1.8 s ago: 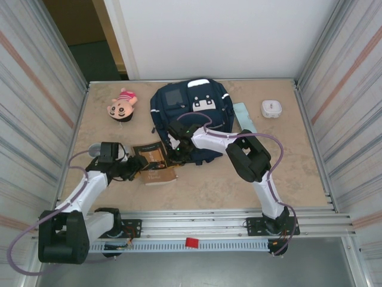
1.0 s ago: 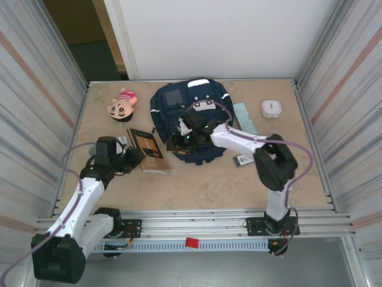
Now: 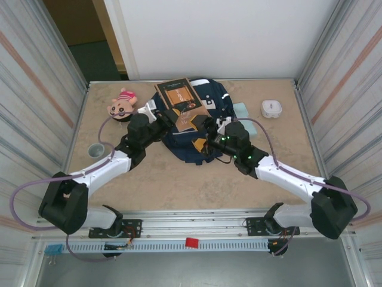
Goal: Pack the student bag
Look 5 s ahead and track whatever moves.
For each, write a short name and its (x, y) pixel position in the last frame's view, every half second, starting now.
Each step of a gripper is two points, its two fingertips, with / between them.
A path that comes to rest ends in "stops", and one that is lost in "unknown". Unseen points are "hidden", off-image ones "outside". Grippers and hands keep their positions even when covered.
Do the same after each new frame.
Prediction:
orange and black book: (183, 103) (182, 103) (201, 105) (220, 107) (235, 111) (244, 119) (253, 126) (246, 135) (227, 146) (211, 146) (200, 135)
navy blue backpack: (192, 120) (192, 120) (192, 120) (192, 120) (192, 119) (191, 119) (190, 119) (188, 122) (184, 128) (182, 132) (180, 130)
robot's left gripper: (178, 113)/(179, 111) (179, 113)/(180, 111) (184, 114)/(184, 112) (180, 124)/(185, 118) (190, 117)/(202, 124) (207, 125)/(214, 138) (209, 128)/(212, 134) (203, 122)/(203, 122) (199, 106)/(199, 106) stops
robot's right gripper: (190, 121)/(193, 139) (196, 109)/(195, 124) (197, 108)/(196, 118) (209, 116)/(209, 118) (257, 119)/(257, 121) (262, 132)/(262, 134) (262, 134)/(262, 136) (268, 137)/(268, 139) (246, 150)/(247, 152) (219, 147)/(220, 148) (204, 135)/(205, 136)

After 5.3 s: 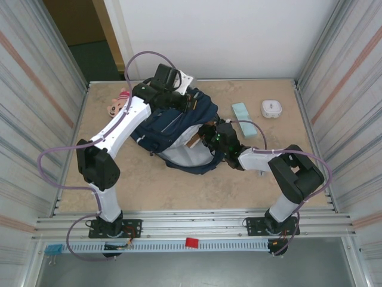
robot's left gripper: (195, 103)/(196, 103) (193, 102)/(193, 102) (196, 102)/(196, 103) (194, 104)/(195, 105) (193, 107)/(193, 108) (200, 131)/(206, 134) (163, 113)/(176, 114) (138, 138)/(150, 135) (139, 142)/(150, 138) (152, 144)/(160, 145) (160, 139)/(161, 139)
robot's right gripper: (198, 129)/(199, 131) (205, 129)/(206, 131) (193, 126)/(194, 128) (195, 132)/(201, 142) (205, 130)/(212, 138) (213, 148)/(225, 148) (186, 171)/(194, 155) (186, 175)/(187, 162) (192, 147)/(192, 146) (198, 143)/(198, 143) (198, 144)/(199, 143)

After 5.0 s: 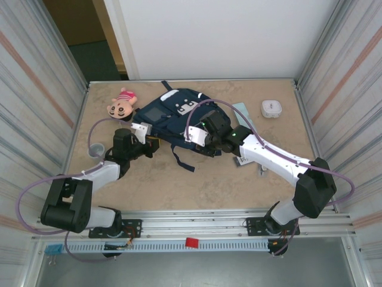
navy blue backpack: (181, 121) (182, 122) (182, 123) (181, 124) (180, 124) (180, 124) (180, 124) (181, 124) (183, 127) (185, 129) (183, 131)
robot's left gripper: (160, 139)/(161, 139) (164, 143)/(165, 143) (162, 146)/(162, 146) (168, 152)/(174, 156) (161, 145)/(170, 159) (158, 143)/(164, 162) (162, 143)/(166, 162) (164, 142)/(167, 161) (162, 134)/(166, 154) (167, 134)/(168, 150) (166, 152)/(166, 152)
robot's right gripper: (198, 144)/(199, 143) (200, 144)/(201, 143) (200, 144)/(200, 143) (203, 149)/(203, 148) (205, 149)/(205, 148) (207, 149)/(208, 148) (208, 147)/(209, 146) (209, 146)/(210, 145) (210, 148)/(210, 147) (212, 153)/(212, 152) (214, 149)/(214, 148)

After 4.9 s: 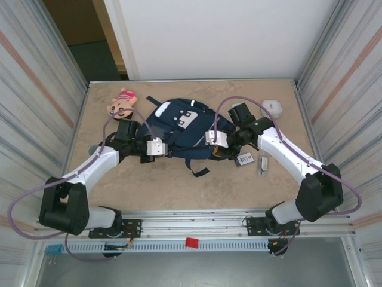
navy blue backpack: (185, 130) (173, 133) (175, 134) (176, 134) (174, 135) (173, 135) (173, 136) (171, 137) (169, 138) (167, 139) (166, 139)
robot's right gripper: (214, 152)/(214, 151) (212, 140)/(214, 130) (200, 144)/(207, 137) (176, 161)/(184, 159) (172, 152)/(180, 150) (177, 148)/(178, 148) (189, 143)/(189, 143) (192, 142)/(198, 142) (206, 137)/(207, 137) (203, 138)/(212, 136) (189, 143)/(196, 139)

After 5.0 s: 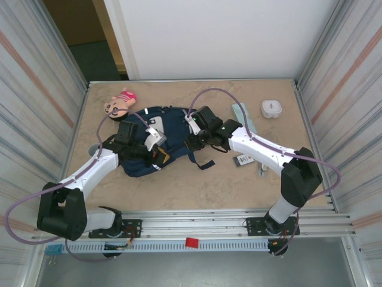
navy blue backpack: (166, 139) (167, 139) (168, 142) (169, 143) (170, 145) (170, 143) (170, 137) (174, 137) stops
robot's left gripper: (169, 156)/(169, 156) (169, 156)/(169, 156) (166, 151)/(170, 158) (148, 149)/(161, 148) (140, 157)/(154, 152) (139, 148)/(153, 143) (141, 124)/(156, 120) (146, 154)/(160, 149) (149, 138)/(164, 138) (155, 138)/(162, 153) (177, 156)/(174, 173)
robot's right gripper: (189, 143)/(196, 139) (202, 135)/(203, 135) (214, 136)/(214, 136) (215, 142)/(215, 142) (208, 128)/(215, 129) (209, 152)/(214, 153) (194, 140)/(202, 141) (200, 151)/(207, 152) (203, 148)/(210, 149) (204, 148)/(211, 149) (206, 146)/(213, 147)

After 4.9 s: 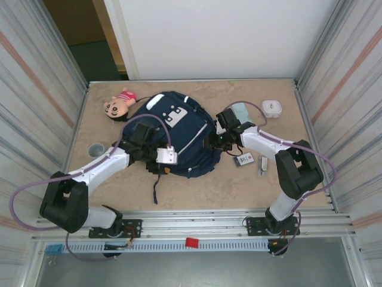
robot's left gripper: (171, 151)/(169, 168) (175, 169)/(174, 174) (178, 167)/(178, 168) (180, 166)/(181, 166) (181, 166)/(181, 166) (180, 163)/(180, 164) (181, 158)/(181, 158) (183, 158)/(183, 158) (184, 157)/(184, 158) (184, 157)/(184, 158) (180, 156)/(180, 157)
robot's right gripper: (206, 146)/(213, 147) (207, 142)/(214, 143) (212, 141)/(219, 142) (209, 163)/(216, 163) (208, 166)/(215, 167) (204, 168)/(212, 169) (202, 168)/(210, 168) (200, 165)/(208, 166) (194, 153)/(202, 153) (205, 149)/(206, 150) (229, 145)/(230, 145)

